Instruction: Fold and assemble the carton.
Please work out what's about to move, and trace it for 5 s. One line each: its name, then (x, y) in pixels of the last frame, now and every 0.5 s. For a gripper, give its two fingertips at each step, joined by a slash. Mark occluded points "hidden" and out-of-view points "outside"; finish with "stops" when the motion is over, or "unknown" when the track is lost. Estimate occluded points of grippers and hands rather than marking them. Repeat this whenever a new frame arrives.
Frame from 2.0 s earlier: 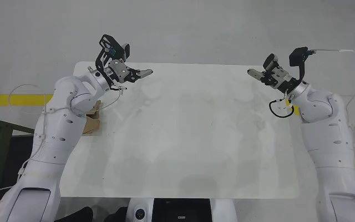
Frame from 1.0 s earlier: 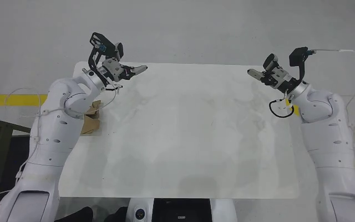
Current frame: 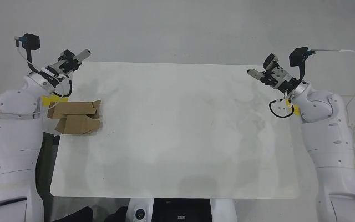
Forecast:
brown cardboard carton: (77, 117) (77, 117) (77, 117) (77, 117) (77, 117) (77, 117) (77, 107) (79, 96) (90, 92) (105, 81) (129, 61)
robot's left gripper: (74, 56)/(89, 52) (55, 65)/(67, 53) (40, 75)/(51, 59) (31, 89)/(42, 69) (39, 105)/(53, 86) (44, 114)/(60, 97) (51, 114)/(62, 103) (53, 100)/(53, 99) (58, 80)/(58, 80) (75, 65)/(75, 65) (97, 35)/(97, 35)

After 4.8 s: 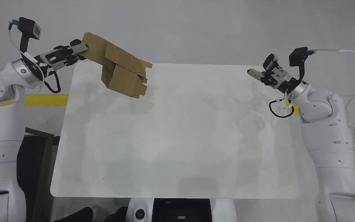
brown cardboard carton: (118, 67) (145, 54) (172, 69) (179, 82) (182, 95) (184, 107) (186, 113) (187, 114) (188, 113) (188, 110) (188, 107)
robot's left gripper: (87, 46)/(87, 46) (119, 28)/(119, 28) (157, 41)/(157, 41) (168, 61)/(168, 61) (169, 62)/(169, 62) (174, 82)/(174, 82) (179, 88)/(179, 89) (179, 89)/(179, 89) (180, 92)/(180, 92) (179, 88)/(182, 93) (168, 67)/(170, 79)
robot's right gripper: (248, 72)/(265, 57) (248, 72)/(265, 57) (248, 72)/(265, 57) (248, 72)/(265, 57) (248, 72)/(265, 57) (225, 90)/(234, 70) (206, 109)/(209, 87) (196, 123)/(195, 100) (190, 119)/(189, 112) (189, 117)/(189, 117) (193, 105)/(193, 104)

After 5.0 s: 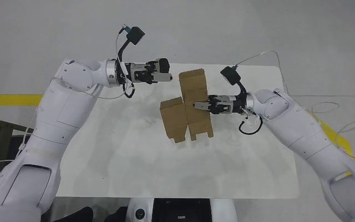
brown cardboard carton: (188, 107) (194, 93) (195, 89) (195, 85) (196, 80) (193, 100) (192, 115) (193, 119) (194, 108) (195, 97) (199, 83)
robot's left gripper: (168, 67)/(170, 79) (169, 74)/(173, 88) (175, 85)/(179, 98) (183, 93)/(186, 98) (183, 93)/(183, 93) (175, 104)/(175, 104) (177, 119)/(177, 119) (178, 123)/(178, 123) (176, 114)/(178, 115) (169, 82)/(171, 81) (170, 83)/(171, 79)
robot's right gripper: (193, 105)/(193, 104) (200, 89)/(200, 89) (204, 81)/(204, 81) (205, 79)/(205, 79) (207, 78)/(206, 77) (214, 95)/(211, 90) (218, 104)/(214, 99) (207, 110)/(206, 108) (206, 107)/(206, 107) (209, 91)/(209, 91) (214, 75)/(214, 75)

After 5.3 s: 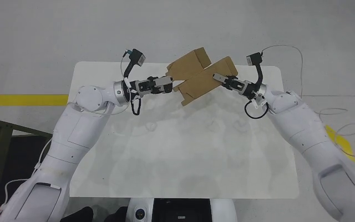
brown cardboard carton: (201, 75) (198, 78) (194, 80) (192, 82) (192, 82) (192, 82) (188, 81) (177, 89) (182, 101) (183, 109) (184, 110)
robot's left gripper: (171, 84)/(170, 79) (168, 79)/(166, 73) (166, 78)/(165, 71) (167, 79)/(169, 73) (169, 81)/(170, 78) (170, 82)/(171, 80) (169, 78)/(169, 78) (169, 88)/(169, 88) (174, 103)/(174, 103) (176, 108)/(177, 108) (177, 108)/(177, 108)
robot's right gripper: (213, 75)/(213, 75) (209, 78)/(209, 78) (205, 79)/(205, 79) (205, 79)/(205, 79) (204, 80)/(204, 80) (204, 80)/(204, 80) (209, 81)/(208, 80) (217, 90)/(215, 85) (202, 105)/(198, 97) (197, 106)/(195, 101) (192, 108)/(190, 104)

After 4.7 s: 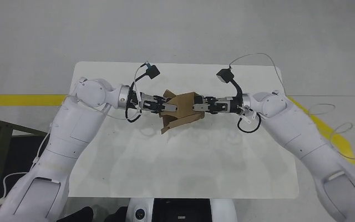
brown cardboard carton: (183, 110) (184, 110) (185, 110) (187, 111) (190, 113) (192, 112) (193, 108) (191, 108) (190, 109) (193, 105) (193, 107)
robot's left gripper: (177, 109)/(177, 109) (176, 108)/(176, 108) (177, 110)/(177, 110) (177, 110)/(177, 110) (177, 112)/(177, 112) (173, 106)/(177, 113) (175, 103)/(171, 109) (180, 105)/(176, 110) (183, 107)/(182, 117) (181, 105)/(180, 114) (173, 99)/(174, 104)
robot's right gripper: (194, 108)/(192, 103) (194, 106)/(192, 103) (191, 110)/(190, 107) (191, 106)/(190, 105) (188, 111)/(187, 110) (189, 109)/(189, 109) (191, 106)/(191, 105) (188, 105)/(188, 105) (186, 107)/(185, 107) (189, 103)/(189, 103) (191, 105)/(191, 104)

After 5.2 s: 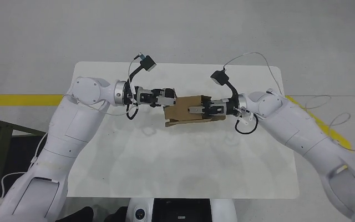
brown cardboard carton: (190, 110) (188, 113) (192, 102) (192, 97) (193, 92) (194, 88) (198, 85) (200, 90) (197, 97) (194, 100) (192, 100)
robot's left gripper: (173, 97)/(174, 103) (174, 99)/(174, 106) (175, 100)/(175, 107) (179, 104)/(177, 113) (181, 109)/(180, 118) (181, 109)/(180, 118) (179, 106)/(178, 115) (166, 91)/(166, 95) (158, 90)/(165, 91) (158, 92)/(167, 93) (159, 94)/(168, 96)
robot's right gripper: (188, 109)/(188, 109) (184, 115)/(184, 115) (192, 100)/(192, 99) (196, 90)/(196, 90) (196, 85)/(196, 85) (190, 91)/(190, 91) (195, 86)/(195, 86) (202, 90)/(202, 90) (199, 97)/(199, 97) (195, 100)/(195, 100) (194, 100)/(194, 100)

